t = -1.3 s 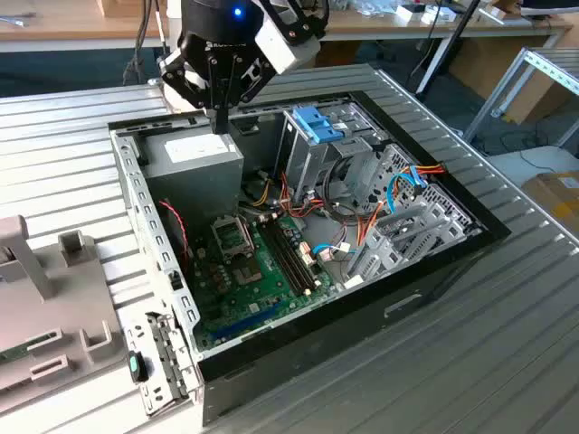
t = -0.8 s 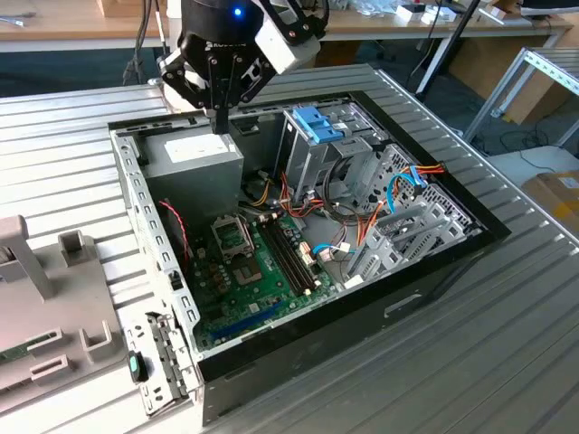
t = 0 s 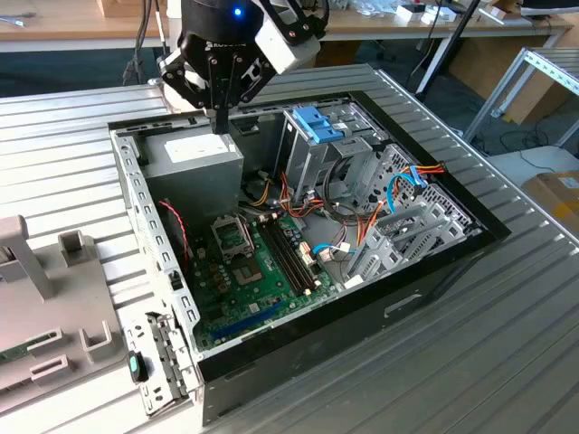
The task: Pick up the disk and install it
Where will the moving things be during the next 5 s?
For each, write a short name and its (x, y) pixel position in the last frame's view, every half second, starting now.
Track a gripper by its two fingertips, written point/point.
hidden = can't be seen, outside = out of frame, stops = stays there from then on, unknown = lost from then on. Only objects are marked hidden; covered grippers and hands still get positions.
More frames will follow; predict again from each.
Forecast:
black robot gripper: (216, 133)/(223, 132) (211, 134)/(219, 133) (207, 135)/(214, 134) (201, 136)/(208, 135) (192, 138)/(199, 137) (183, 139)/(191, 138) (171, 141)/(179, 140) (155, 144)/(163, 143) (135, 147)/(143, 146) (115, 151)/(124, 150) (96, 154)/(105, 153)

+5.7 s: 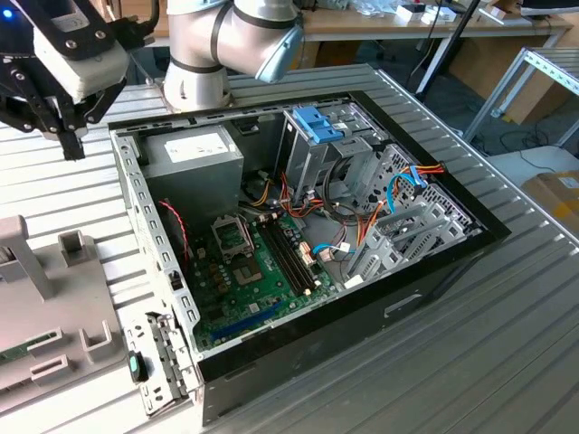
black robot gripper: (70, 159)/(79, 158) (48, 163)/(58, 161) (34, 165)/(45, 164) (17, 168)/(28, 167) (3, 171)/(13, 170) outside outside outside outside outside outside

